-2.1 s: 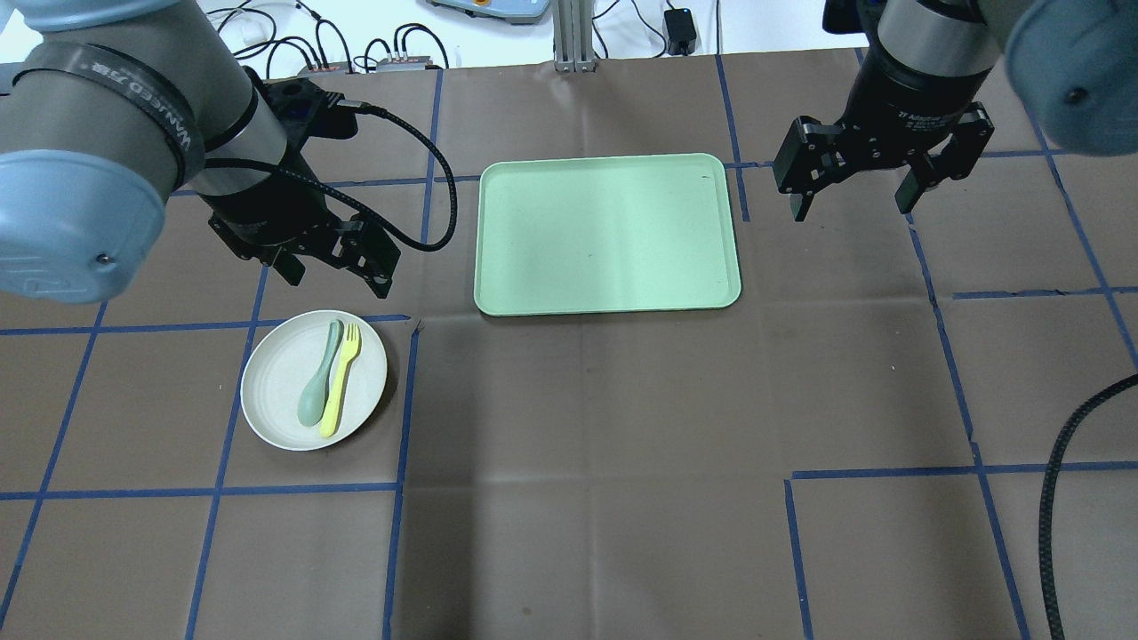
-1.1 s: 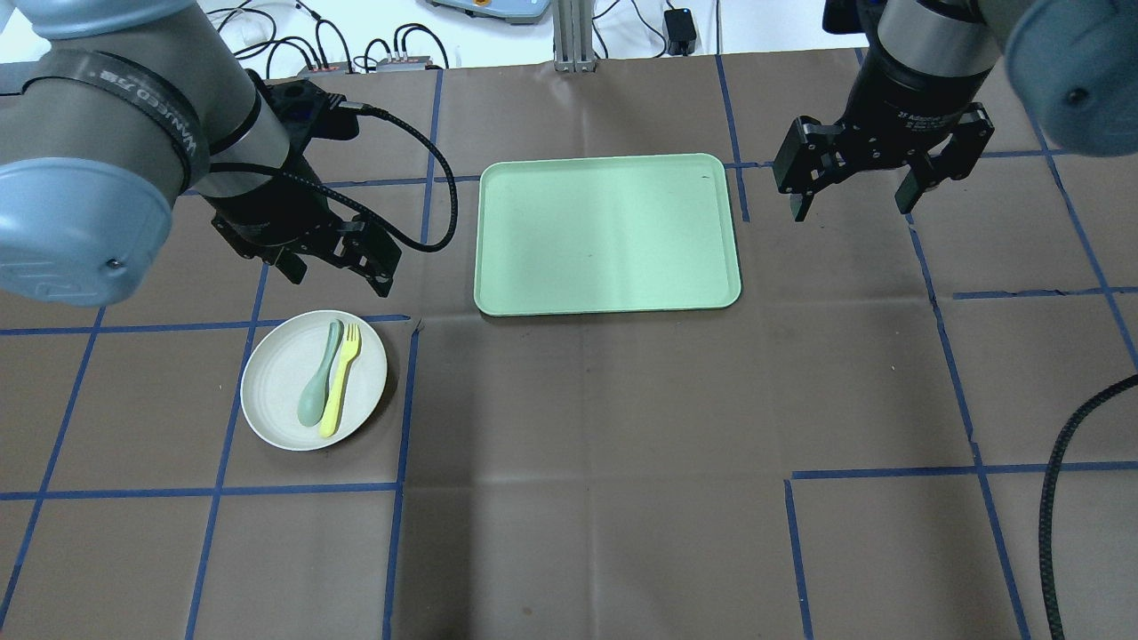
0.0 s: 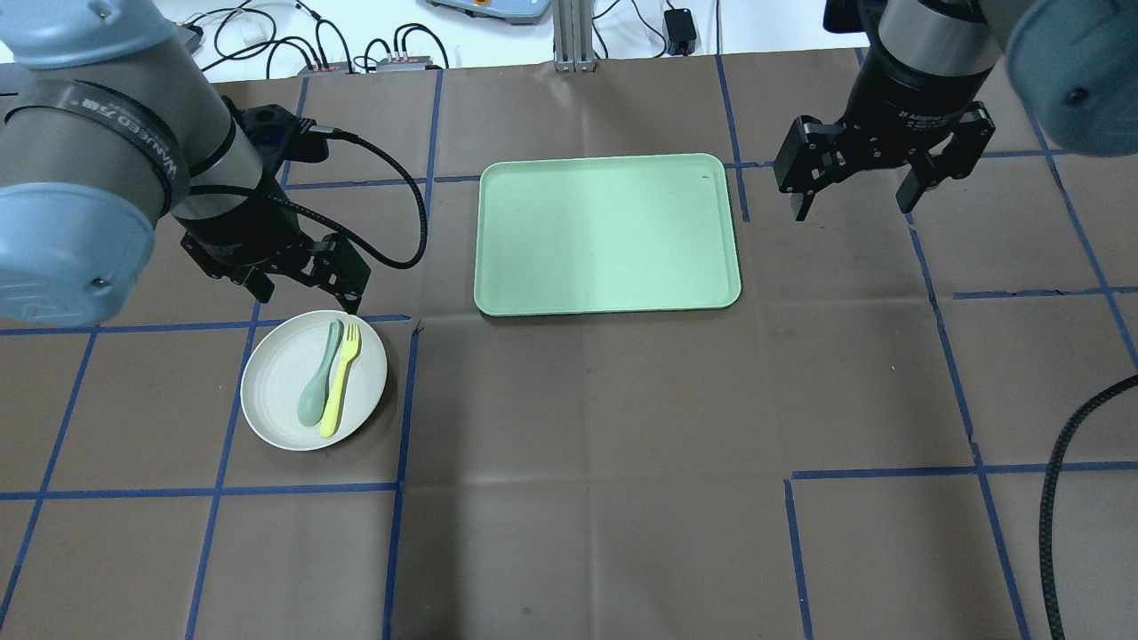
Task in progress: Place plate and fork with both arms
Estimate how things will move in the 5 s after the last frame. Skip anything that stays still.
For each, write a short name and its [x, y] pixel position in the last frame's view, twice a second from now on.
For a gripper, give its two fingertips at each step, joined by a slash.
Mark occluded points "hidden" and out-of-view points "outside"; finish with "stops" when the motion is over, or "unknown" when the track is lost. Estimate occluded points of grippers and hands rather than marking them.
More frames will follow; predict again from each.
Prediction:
white round plate: [315, 380] [315, 380] [315, 380] [315, 380] [315, 380] [315, 380] [315, 380] [314, 381] [316, 375] [354, 338] [440, 286]
yellow plastic fork: [340, 379] [340, 379] [340, 379] [340, 379] [340, 379] [340, 379] [340, 379] [339, 380] [340, 376] [378, 338] [461, 286]
pale green spoon: [318, 377] [318, 377] [318, 377] [318, 377] [318, 377] [318, 377] [318, 377] [318, 378] [322, 372] [357, 335] [441, 286]
robot's left gripper: [274, 296]/[354, 305] [251, 318]/[328, 326] [207, 358]/[274, 373] [187, 387]/[249, 395] [205, 393]/[263, 396] [226, 384]/[279, 385] [235, 383]/[277, 384] [245, 388]/[255, 387] [249, 381]/[251, 380] [285, 352]/[288, 351] [373, 304]/[376, 303]

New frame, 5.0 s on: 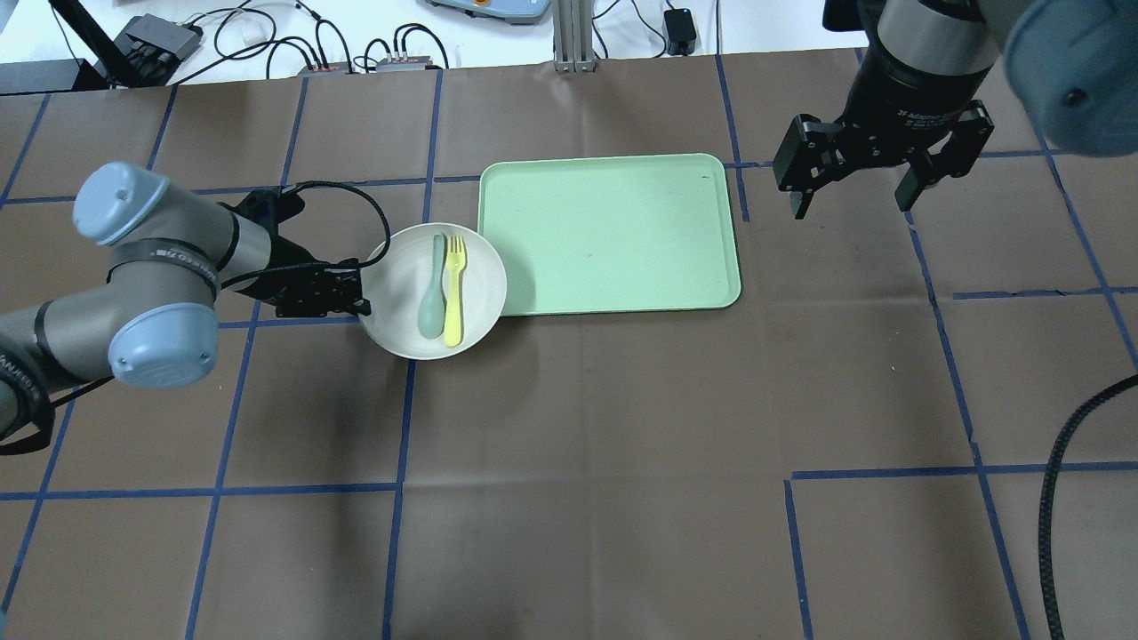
white round plate: [432, 290] [523, 250] [591, 224] stops
yellow plastic fork: [453, 290] [541, 250] [609, 226] stops
pale green spoon: [434, 290] [522, 250] [589, 226] stops
robot's left gripper: [364, 309]/[367, 308] [462, 262]/[465, 261] [525, 235]/[527, 234] [530, 233]/[536, 231] [482, 233]/[524, 219] [359, 248]/[436, 242] [320, 265]/[406, 261] [319, 264]/[403, 265] [319, 266]/[402, 267] [292, 270]/[376, 267] [272, 291]/[355, 286]
robot's right gripper: [801, 209]/[897, 203] [801, 209]/[896, 203] [800, 210]/[896, 203] [800, 210]/[896, 204] [800, 210]/[895, 204] [797, 207]/[893, 202] [791, 199]/[886, 197] [740, 152]/[827, 151] [664, 153]/[739, 153] [613, 174]/[678, 175] [610, 194]/[658, 195]

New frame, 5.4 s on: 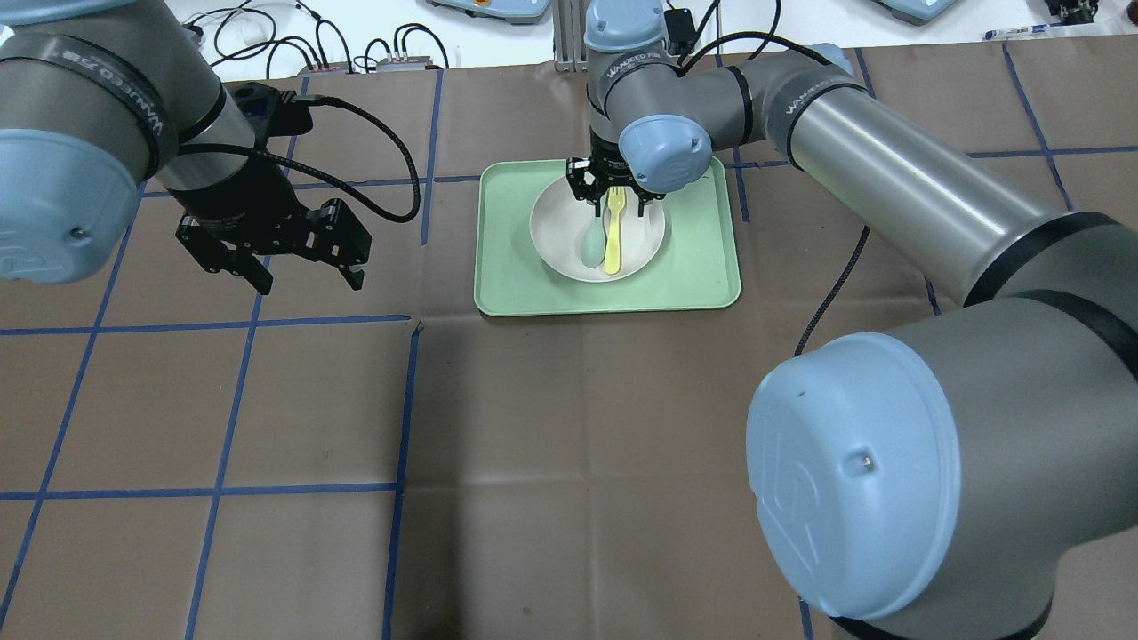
yellow plastic fork: [613, 226] [613, 226] [613, 226] [613, 226] [615, 226] [615, 221] [615, 213] [648, 198] [693, 205] [699, 222] [702, 222]
robot's left gripper: [273, 288]/[356, 283] [288, 276]/[371, 268] [280, 277]/[364, 271] [249, 278]/[337, 277] stops
robot's right gripper: [605, 208]/[643, 208] [607, 217]/[640, 218] [608, 224]/[641, 225] [608, 227]/[641, 228] [609, 229]/[637, 230] [616, 229]/[627, 229] [613, 216]/[624, 216] [642, 200]/[653, 200] [695, 205]/[706, 205] [696, 226]/[706, 226] [693, 220]/[712, 220]

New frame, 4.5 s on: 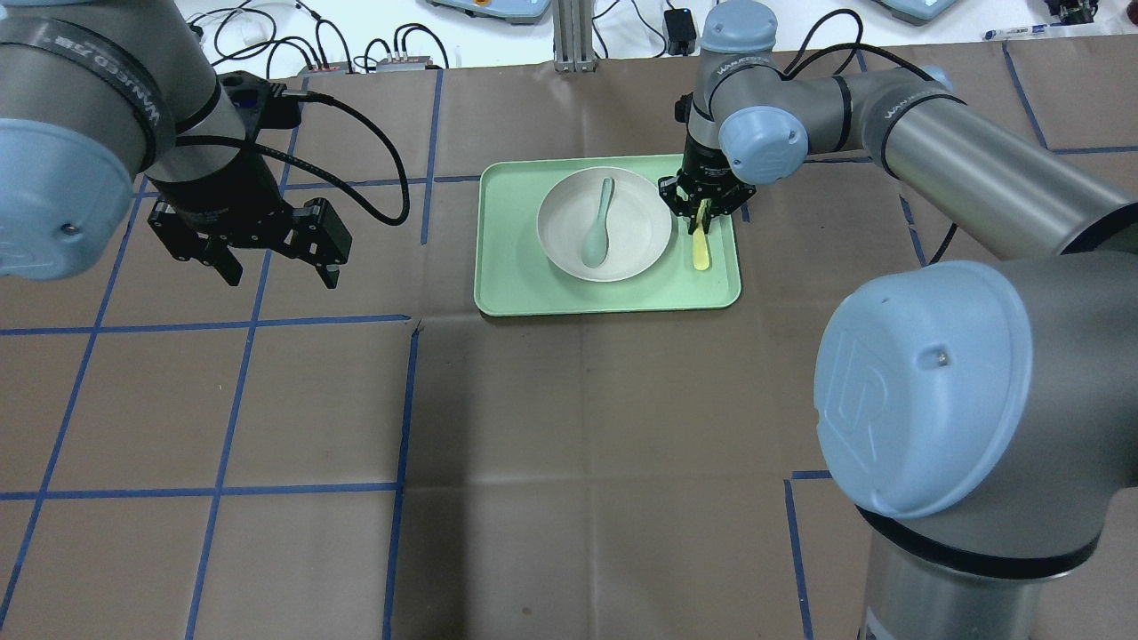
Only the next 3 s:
robot's right gripper: [696, 226]/[706, 226] [691, 219]/[715, 219] [689, 191]/[751, 190] [748, 182]/[826, 177] [785, 243]/[874, 237] [792, 255]/[884, 251] [798, 256]/[891, 252]

